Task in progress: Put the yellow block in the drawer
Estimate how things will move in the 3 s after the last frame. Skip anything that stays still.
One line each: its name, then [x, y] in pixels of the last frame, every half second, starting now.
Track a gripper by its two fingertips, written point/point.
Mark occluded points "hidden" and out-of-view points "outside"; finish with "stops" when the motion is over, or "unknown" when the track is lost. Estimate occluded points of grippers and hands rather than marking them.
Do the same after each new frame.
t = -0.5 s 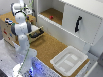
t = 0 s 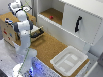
gripper: [24, 15]/[19, 17] [24, 15]/[20, 18] [25, 16]/[21, 18] [25, 17]/[21, 18] [23, 17]/[22, 18] [24, 17]/[22, 18] [27, 21]/[25, 22]

